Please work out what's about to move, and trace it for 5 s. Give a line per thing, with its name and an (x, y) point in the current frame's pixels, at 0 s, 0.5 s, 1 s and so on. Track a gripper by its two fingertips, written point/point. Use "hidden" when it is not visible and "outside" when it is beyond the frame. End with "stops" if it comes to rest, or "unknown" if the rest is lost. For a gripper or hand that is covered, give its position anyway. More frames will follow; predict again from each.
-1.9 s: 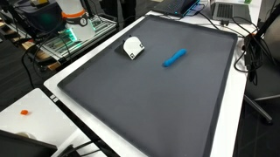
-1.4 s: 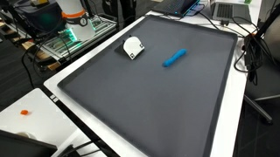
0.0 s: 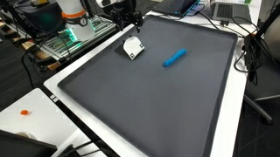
white dough scraper: (133, 48) (133, 48) (133, 48) (133, 48) (133, 48) (134, 47) (140, 41) (147, 34) (156, 27) (173, 20) (176, 22)
gripper: (123, 30)/(138, 32) (126, 36)/(141, 37) (127, 40)/(142, 42) (128, 43)/(142, 45) (130, 46)/(138, 47) (135, 47)/(136, 47) (135, 46)/(136, 47) (143, 40)/(143, 40) (157, 26)/(157, 26) (172, 21)/(173, 21) (179, 25)/(179, 25)

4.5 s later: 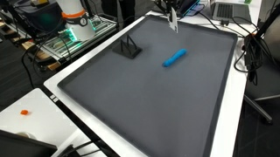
white dough scraper: (173, 20) (175, 22) (178, 24) (179, 27) (181, 32) (184, 37) (186, 41) (186, 44) (185, 45) stops
gripper: (171, 21)/(172, 21) (178, 25)/(179, 25) (179, 26)/(179, 25) (178, 29)/(178, 29) (180, 33)/(180, 33) (183, 38)/(184, 38) (184, 43)/(185, 43) (184, 45)/(185, 45) (184, 47)/(184, 46) stops

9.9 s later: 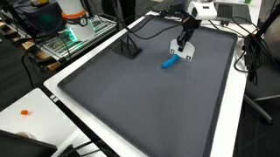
white dough scraper: (182, 50) (181, 51) (180, 52) (178, 51) (177, 51) (175, 50) (174, 48) (175, 47) (176, 46) (175, 49) (175, 52)
gripper: (180, 51)/(180, 51) (180, 52)/(180, 52) (179, 53)/(179, 53) (178, 53)/(178, 52) (175, 52)/(176, 52) (173, 51)/(173, 51) (172, 49)/(173, 49) (175, 46)/(175, 45) (174, 48)/(174, 47) (173, 50)/(174, 49) (174, 53)/(174, 52)

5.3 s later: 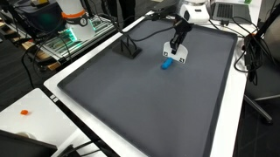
white dough scraper: (175, 53) (174, 54) (173, 55) (170, 53) (169, 51) (170, 50) (171, 49) (172, 50) (172, 53) (172, 55) (172, 56)
gripper: (174, 54)/(174, 53) (172, 55)/(172, 55) (171, 56)/(171, 55) (168, 54)/(168, 54) (166, 52)/(166, 52) (168, 48)/(168, 48) (169, 49)/(169, 49) (170, 51)/(170, 51) (171, 54)/(171, 54) (171, 56)/(171, 56) (170, 58)/(171, 57)

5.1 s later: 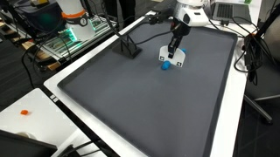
white dough scraper: (172, 56) (171, 57) (169, 57) (165, 56) (163, 52) (163, 43) (153, 37) (144, 35) (138, 37) (134, 40) (132, 42)
gripper: (170, 58)/(170, 57) (169, 59)/(169, 59) (168, 59)/(169, 59) (163, 58)/(163, 58) (161, 55)/(162, 54) (162, 43)/(162, 43) (152, 36)/(153, 36) (142, 34)/(143, 34) (138, 36)/(139, 36) (136, 39)/(137, 40) (133, 42)/(134, 42)

